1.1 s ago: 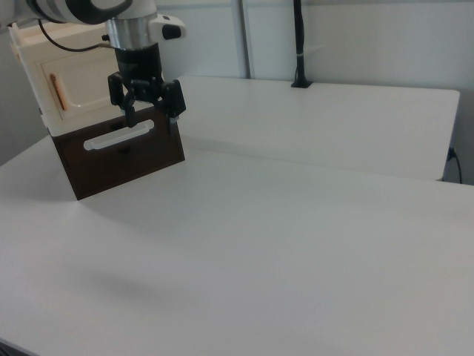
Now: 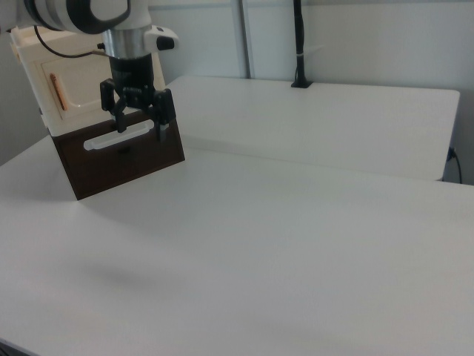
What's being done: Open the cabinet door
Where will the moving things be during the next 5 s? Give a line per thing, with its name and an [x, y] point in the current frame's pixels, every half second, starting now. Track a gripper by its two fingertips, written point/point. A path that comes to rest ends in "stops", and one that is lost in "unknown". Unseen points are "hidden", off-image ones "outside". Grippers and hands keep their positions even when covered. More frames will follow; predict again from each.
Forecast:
cream cabinet door with orange handle: [101, 77] [101, 77] [101, 77] [101, 77] [101, 77] [101, 77] [101, 77] [105, 79] [112, 83] [109, 82] [105, 80]
gripper: [161, 139]/[126, 132] [168, 142]/[133, 137] [136, 128]/[100, 130] [104, 105]/[72, 110] [70, 85]/[40, 92] [69, 90]/[53, 93] [62, 91]/[57, 92] [64, 95]/[59, 96] [81, 104]/[75, 105] [133, 125]/[111, 128] [182, 124]/[141, 129]

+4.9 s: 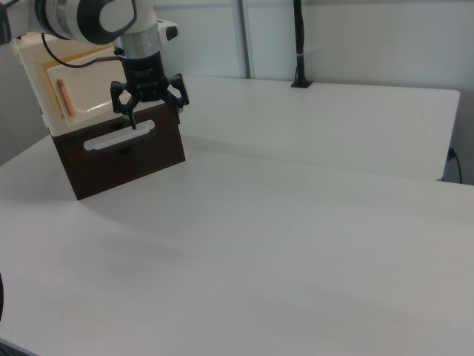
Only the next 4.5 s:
cream cabinet door with orange handle: [104, 80] [105, 80] [105, 81] [105, 81] [106, 81] [109, 82] [124, 83] [156, 84] [167, 80] [178, 76]
gripper: [177, 123]/[137, 128] [190, 132]/[151, 130] [139, 107]/[102, 106] [83, 73]/[47, 71] [72, 73]/[37, 72] [88, 77]/[56, 77] [130, 73]/[99, 75] [174, 61]/[144, 67] [138, 88]/[106, 89] [144, 134]/[114, 126]

